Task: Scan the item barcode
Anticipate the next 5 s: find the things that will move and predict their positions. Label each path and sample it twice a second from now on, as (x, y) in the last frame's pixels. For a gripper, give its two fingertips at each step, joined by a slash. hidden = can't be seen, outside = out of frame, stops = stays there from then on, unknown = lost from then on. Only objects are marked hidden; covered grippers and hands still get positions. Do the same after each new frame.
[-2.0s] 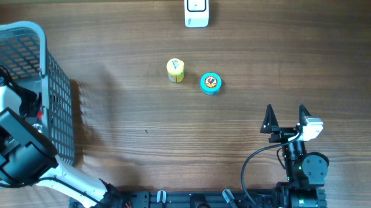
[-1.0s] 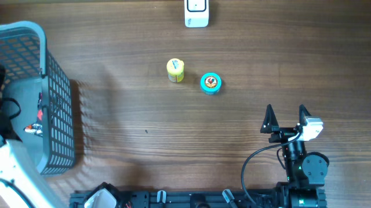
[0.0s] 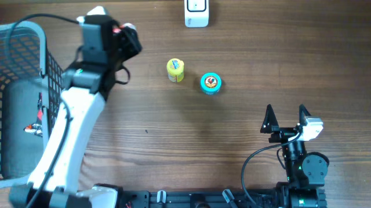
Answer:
small pink and white pack: (125, 32) hidden hidden hidden (152, 92) stops
robot's left gripper: (120, 43)/(135, 35) (137, 67)/(151, 61) (146, 89)/(161, 84) (143, 97)/(161, 90) (122, 74)/(150, 61) outside/(25, 31) outside outside outside/(14, 79) (20, 103)/(50, 98) (32, 111)/(60, 115)

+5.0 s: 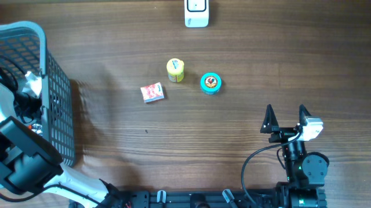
foil snack packet: (39, 117) (39, 117) (40, 120) (39, 120) (37, 117) (38, 109) (38, 94) (33, 70) (25, 53) (50, 94) (50, 94)
robot's left gripper: (32, 111)/(60, 115) (35, 105)/(62, 109) (40, 117)/(66, 119) (40, 119)/(51, 120) (42, 118)/(47, 118) (41, 112)/(45, 112) (49, 96)/(54, 97) (29, 79)/(35, 80) (6, 63)/(16, 63) (18, 37)/(26, 38) (4, 38)/(47, 40)

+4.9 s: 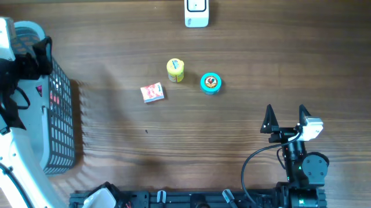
robot's left gripper: (5, 37)/(48, 40) outside outside (17, 106)/(37, 85) (32, 97)/(59, 83) (36, 104)/(63, 92) (42, 110)/(68, 98) (50, 110)/(69, 101) (53, 105)/(63, 100) (54, 103)/(60, 100) (53, 102)/(58, 100)

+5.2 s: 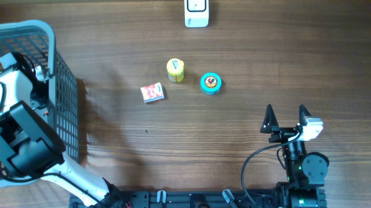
foil snack packet: (46, 100) (42, 93) (31, 77) (21, 61) (13, 47) (46, 40) (94, 34) (136, 32) (141, 54) (154, 65) (169, 72)
robot's left gripper: (53, 102)/(58, 100) (45, 97)/(51, 95) (29, 87)/(35, 84) (13, 78)/(20, 75) (11, 64)/(18, 61) (37, 38)/(43, 37) (85, 30)/(90, 30) (140, 45)/(142, 44) (139, 61)/(143, 61) (153, 74)/(155, 74) (168, 78)/(169, 78)

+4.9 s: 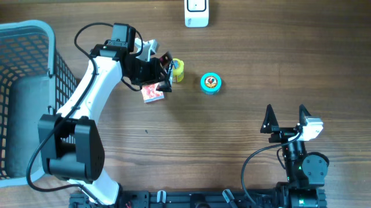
foil snack packet: (166, 72) (183, 71) (193, 64) (201, 76) (192, 110) (190, 113) stops
robot's left gripper: (166, 78)/(167, 78) (183, 77)/(183, 77) (189, 69)/(189, 69) (191, 67)/(191, 67) (193, 63)/(193, 63) (183, 49)/(195, 55) (150, 69)/(178, 69) (147, 79)/(176, 84) (154, 97)/(181, 106) (160, 105)/(183, 119) (144, 88)/(171, 98)
robot's right gripper: (270, 105)/(300, 105) (270, 105)/(300, 105) (270, 105)/(300, 105) (270, 105)/(300, 105) (270, 105)/(300, 105) (270, 105)/(300, 105) (273, 104)/(296, 107) (256, 111)/(271, 116) (246, 83)/(258, 95) (233, 90)/(243, 102) (236, 102)/(249, 120)

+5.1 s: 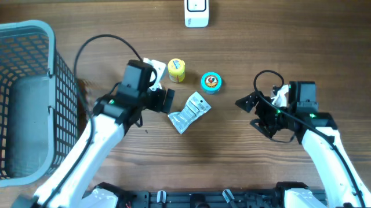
robot's left gripper: (143, 84)/(170, 94) (122, 69)/(155, 76) (126, 84)/(157, 92) (162, 97)/(185, 112) (172, 103)/(192, 121) (174, 107)/(194, 124) (174, 110)/(191, 126) (179, 107)/(190, 119) (182, 109)/(188, 116) (183, 110)/(187, 114) (182, 113)/(186, 117)
robot's right gripper: (237, 102)/(251, 121) (223, 99)/(240, 121) (209, 100)/(230, 117) (242, 79)/(265, 94) (266, 77)/(288, 93) stops

